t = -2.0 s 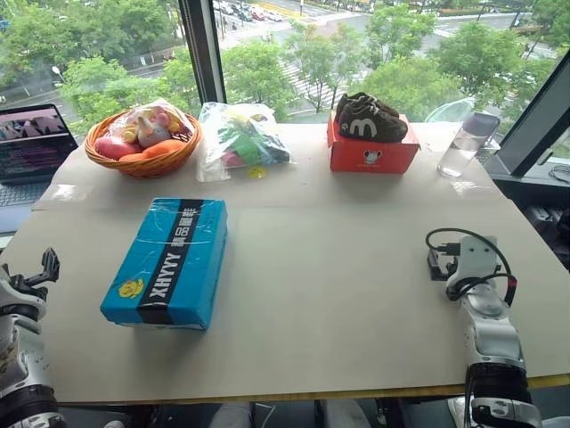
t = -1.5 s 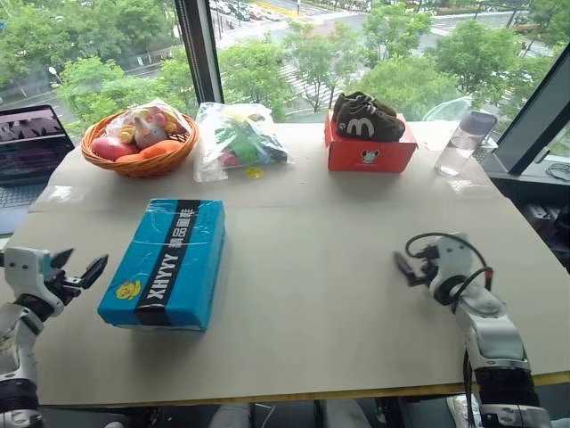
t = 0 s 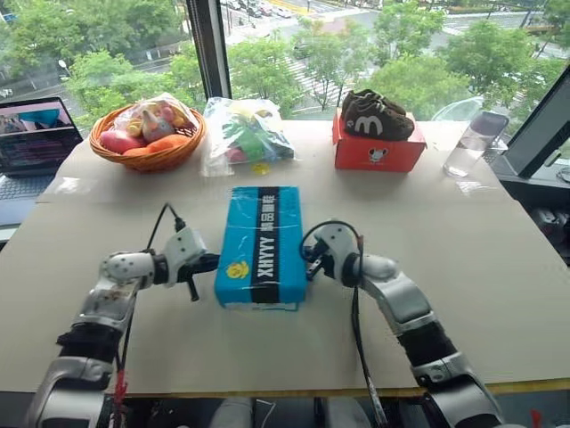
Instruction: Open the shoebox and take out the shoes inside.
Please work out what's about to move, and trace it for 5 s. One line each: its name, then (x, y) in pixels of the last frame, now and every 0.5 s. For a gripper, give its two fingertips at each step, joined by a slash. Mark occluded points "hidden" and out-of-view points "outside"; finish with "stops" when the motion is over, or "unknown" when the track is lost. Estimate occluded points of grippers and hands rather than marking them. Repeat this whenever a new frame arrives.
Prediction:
blue shoebox: (262, 247) (291, 243) (291, 243) (291, 243) (288, 244) (288, 244) (277, 242) (273, 233) (244, 225) (242, 245) (242, 245)
left gripper: (224, 262)/(223, 258) (251, 260)/(250, 257) (207, 257)/(206, 254) (170, 258)/(169, 254) (162, 260)/(161, 256) (164, 256)/(163, 252) (167, 256)/(167, 252) (170, 256)/(170, 252) (153, 231)/(152, 226) (130, 198)/(128, 193) (180, 237)/(179, 234)
right gripper: (301, 254)/(303, 250) (334, 256)/(336, 251) (335, 259)/(337, 255) (333, 250)/(334, 246) (326, 233)/(327, 229) (345, 232)/(346, 229) (312, 242)/(312, 238) (301, 227)/(301, 222) (207, 166)/(208, 161) (253, 194)/(254, 191) (272, 210)/(273, 207)

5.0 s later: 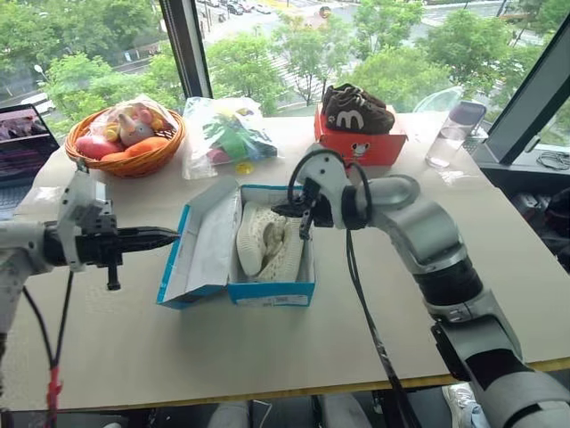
white shoe: (256, 236) (256, 236) (256, 236) (256, 236) (255, 236) (253, 227) (259, 212) (286, 159) (379, 157) (405, 215) (397, 218)
left gripper: (180, 237)/(179, 234) (183, 219)/(183, 216) (187, 219)/(186, 216) (188, 218)/(187, 215) (190, 218)/(189, 215) (197, 232)/(196, 228) (199, 233)/(198, 230) (206, 242)/(205, 238) (213, 235)/(212, 231) (223, 239)/(222, 236) (223, 241)/(222, 237)
right gripper: (272, 210)/(273, 207) (258, 219)/(271, 192) (262, 231)/(272, 206) (264, 230)/(270, 213) (266, 223)/(268, 219) (265, 212)/(267, 208) (271, 194)/(273, 190) (303, 138)/(305, 133) (398, 144)/(400, 140) (416, 203)/(418, 198) (405, 213)/(410, 203)

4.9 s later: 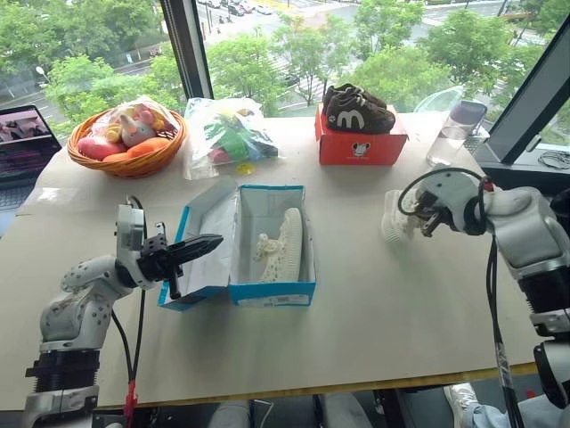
white shoe: (400, 217) (387, 224) stops
white shoe: (282, 251) (282, 251) (282, 251) (282, 251) (284, 252) (284, 253) (283, 254) (283, 238) (280, 202) (326, 129) (442, 145)
left gripper: (224, 240)/(223, 236) (219, 243)/(218, 241) (217, 247)/(216, 243) (216, 250)/(215, 246) (218, 248)/(217, 245) (218, 247)/(217, 243) (217, 247)/(217, 243) (217, 247)/(216, 243) (215, 246)/(214, 243) stops
right gripper: (411, 213)/(413, 206) (381, 212)/(395, 189) (281, 222)/(296, 188) (253, 243)/(263, 211) (259, 254)/(264, 225) (260, 252)/(263, 237) (258, 252)/(261, 244) (256, 228)/(259, 223) (256, 175)/(258, 170) (313, 86)/(316, 80) (444, 107)/(446, 103)

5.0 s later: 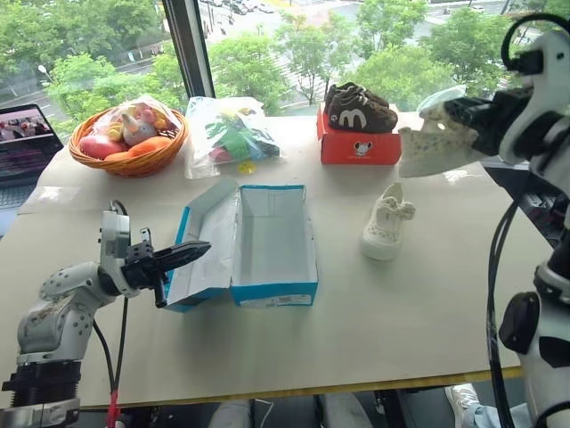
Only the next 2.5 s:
white shoe: (442, 145) (446, 211) (457, 251) (460, 260) stops
left gripper: (211, 246)/(210, 243) (212, 246)/(211, 243) (211, 246)/(210, 243) (205, 243)/(204, 240) (130, 232)/(127, 232) (98, 230)/(94, 230)
right gripper: (444, 107)/(446, 103) (439, 184)/(442, 181) (436, 210)/(462, 200) (401, 181)/(433, 156) (391, 209)/(423, 193) (392, 234)/(422, 223)

